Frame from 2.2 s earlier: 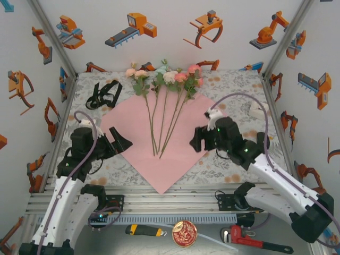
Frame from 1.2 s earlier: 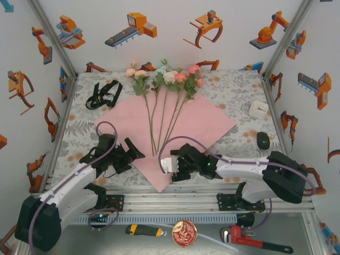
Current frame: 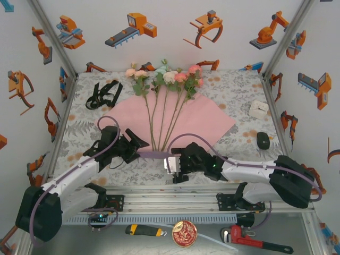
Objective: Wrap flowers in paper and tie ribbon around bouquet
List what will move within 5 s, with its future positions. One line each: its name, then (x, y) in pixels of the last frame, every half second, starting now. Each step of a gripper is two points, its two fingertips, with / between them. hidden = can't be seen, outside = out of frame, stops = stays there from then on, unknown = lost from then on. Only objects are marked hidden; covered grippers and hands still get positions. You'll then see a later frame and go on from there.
robot's left gripper: (134, 148)/(141, 138) (129, 139)/(141, 132) (134, 138)/(150, 143) (145, 141)/(152, 143) (155, 148)/(160, 150) (147, 141)/(154, 142) (141, 140)/(151, 141) (135, 138)/(143, 138) (142, 143)/(144, 142) (134, 148)/(135, 147) (133, 145)/(138, 143)
robot's right gripper: (168, 175)/(168, 156) (169, 148)/(169, 148) (175, 143)/(175, 143) (174, 143)/(174, 143) (180, 143)/(180, 143) (181, 142)/(189, 137) (178, 136)/(186, 133) (174, 144)/(181, 144) (176, 144)/(183, 144) (193, 143)/(200, 144) (190, 140)/(197, 140)

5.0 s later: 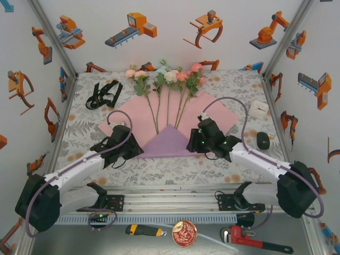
pink and purple wrapping paper: (168, 123) (168, 123) (169, 123) (170, 122) (170, 122) (171, 121) (172, 121) (174, 120) (176, 120) (181, 121) (187, 122)
robot's left gripper: (133, 145)/(139, 142) (129, 139)/(134, 135) (94, 127)/(102, 119) (105, 122)/(113, 113) (119, 125)/(125, 117) (122, 123)/(123, 122) (124, 117)/(125, 116) (127, 113)/(127, 113) (133, 110)/(133, 109) (142, 106)/(142, 106) (160, 104)/(160, 104)
robot's right gripper: (189, 139)/(197, 140) (168, 139)/(175, 139) (166, 127)/(173, 127) (164, 128)/(170, 128) (163, 129)/(169, 128) (158, 136)/(163, 136) (156, 142)/(161, 141) (154, 146)/(157, 146) (155, 145)/(158, 144) (166, 141)/(170, 140) (166, 139)/(177, 140)

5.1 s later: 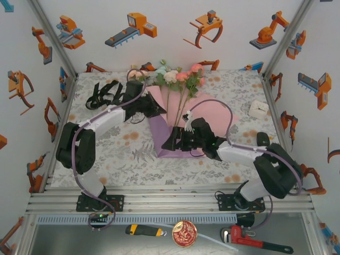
robot's left gripper: (161, 104)/(161, 104) (158, 102)/(164, 97) (141, 98)/(145, 95) (146, 106)/(148, 105) (147, 100)/(149, 98) (140, 92)/(143, 91) (138, 89)/(141, 87) (153, 117)/(157, 116) (173, 129)/(178, 129) (203, 142)/(210, 147) (205, 146)/(210, 152)
robot's right gripper: (165, 138)/(175, 139) (169, 136)/(171, 137) (171, 139)/(176, 141) (179, 133)/(187, 134) (155, 136)/(159, 135) (165, 145)/(167, 145) (171, 131)/(173, 131) (177, 135)/(181, 136) (217, 117)/(234, 123) (228, 120)/(242, 128) (228, 117)/(242, 125)

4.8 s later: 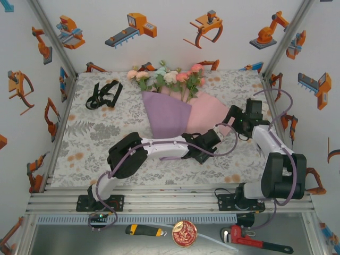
pink and purple wrapping paper: (185, 121) (185, 121) (185, 121) (186, 121) (186, 121) (186, 120) (183, 120) (178, 119) (176, 118) stops
robot's left gripper: (204, 147)/(210, 152) (209, 149)/(210, 150) (205, 144)/(205, 144) (208, 143)/(208, 143) (204, 138)/(209, 141) (185, 129)/(188, 130) (187, 140)/(189, 140) (189, 140)/(190, 140) (189, 140)/(192, 141) (182, 123)/(185, 124) (176, 138)/(180, 138)
robot's right gripper: (228, 117)/(242, 125) (231, 115)/(245, 124) (225, 119)/(238, 129) (222, 119)/(230, 128) (226, 123)/(227, 124) (226, 124)/(226, 125) (220, 117)/(221, 119) (208, 114)/(208, 114) (195, 108)/(195, 108) (195, 107)/(195, 107) (190, 101)/(190, 101)

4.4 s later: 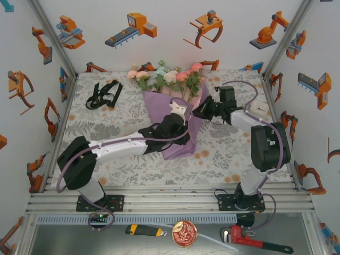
pink and purple wrapping paper: (175, 118) (174, 118) (172, 117) (172, 118) (170, 120) stops
robot's left gripper: (187, 127)/(191, 128) (175, 136)/(179, 136) (177, 137)/(181, 138) (164, 128)/(169, 128) (150, 136)/(155, 135) (154, 135)/(159, 133) (152, 135)/(158, 133) (145, 116)/(152, 113) (140, 114)/(147, 110) (142, 106)/(142, 106) (142, 100)/(142, 100)
robot's right gripper: (196, 107)/(196, 107) (191, 103)/(191, 103) (180, 107)/(180, 107) (177, 108)/(177, 108) (167, 117)/(167, 117) (164, 124)/(164, 124) (162, 124)/(162, 125) (159, 125)/(163, 127) (159, 125)/(163, 127) (159, 124)/(163, 126) (162, 122)/(167, 124)

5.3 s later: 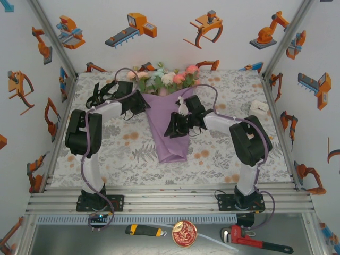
robot's left gripper: (141, 103)/(146, 100) (143, 104)/(147, 101) (146, 94)/(146, 94) (146, 91)/(146, 91) (147, 93)/(147, 93) (143, 96)/(147, 93) (168, 116)/(172, 114) (166, 133)/(170, 132) (166, 134)/(169, 133) (166, 134)/(169, 133) (167, 134)/(171, 132)
robot's right gripper: (165, 127)/(171, 129) (165, 127)/(170, 129) (165, 126)/(170, 128) (168, 138)/(171, 139) (170, 149)/(173, 150) (172, 152)/(175, 153) (173, 149)/(176, 150) (181, 128)/(184, 131) (188, 126)/(189, 127) (194, 103)/(195, 105) (197, 84)/(199, 87)

